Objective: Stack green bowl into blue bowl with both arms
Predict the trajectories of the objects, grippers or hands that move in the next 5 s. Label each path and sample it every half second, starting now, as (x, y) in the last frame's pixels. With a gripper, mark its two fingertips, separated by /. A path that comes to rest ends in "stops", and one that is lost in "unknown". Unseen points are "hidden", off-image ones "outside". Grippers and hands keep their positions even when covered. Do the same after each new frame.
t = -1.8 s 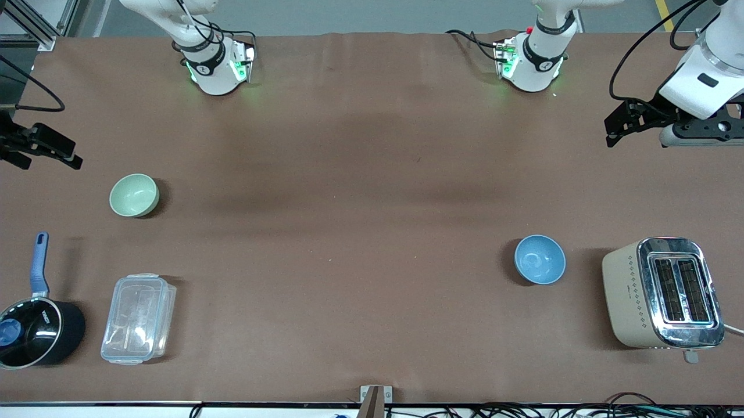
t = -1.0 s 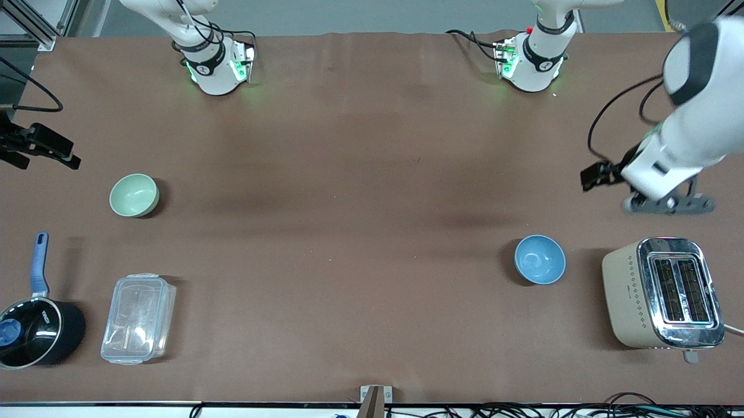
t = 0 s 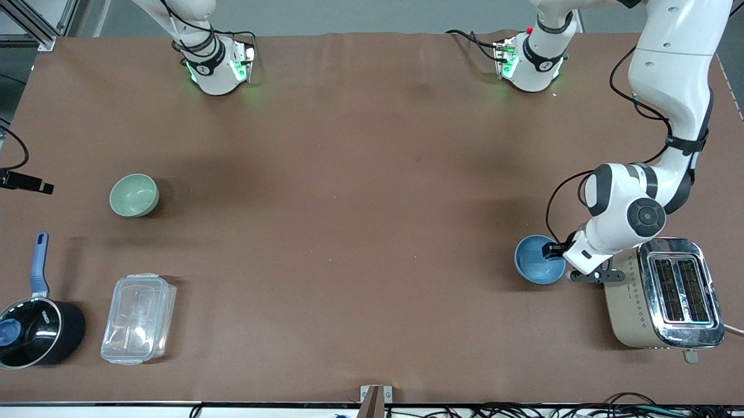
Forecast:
blue bowl: (539, 259) (533, 257) (459, 238) (384, 218) (365, 216) stops
green bowl: (134, 195) (134, 195) (134, 195) (134, 195) (138, 195) (141, 198) (186, 211) (250, 225) (307, 235) (330, 236) (326, 232)
robot's left gripper: (547, 256)/(571, 256) (555, 260)/(558, 260) (486, 248)/(488, 248) (400, 215)/(402, 214) (381, 211)/(383, 211) (386, 234)/(404, 229) (468, 252)/(505, 240) (537, 227)/(583, 220) (589, 187)/(639, 188) (611, 161)/(660, 163) (610, 161)/(658, 162)
robot's right gripper: (20, 185)/(53, 190) (68, 188)/(90, 190) (98, 189)/(118, 191) (109, 195)/(129, 197) (121, 196)/(132, 196) (127, 195)/(128, 195) (152, 205)/(153, 205) (238, 223)/(239, 224) (289, 231)/(290, 231) (313, 231)/(314, 231) (305, 225)/(307, 225)

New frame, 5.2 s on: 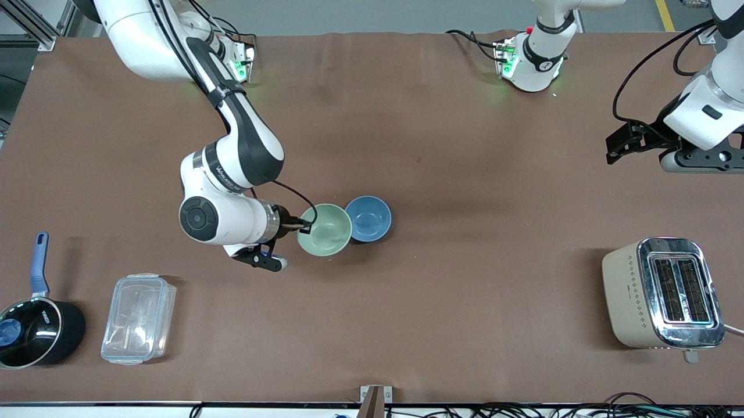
green bowl: (324, 230) (352, 233) (354, 234) (356, 230) (360, 221) (364, 216) stops
robot's right gripper: (304, 223)/(305, 223) (339, 225)/(341, 225) (334, 233)/(335, 233) (337, 228)/(338, 228) (339, 218)/(340, 218) (346, 209)/(347, 209) (347, 207)/(349, 207) (322, 202)/(347, 205) (186, 215)/(221, 221) (76, 199)/(116, 200) (19, 184)/(68, 180)

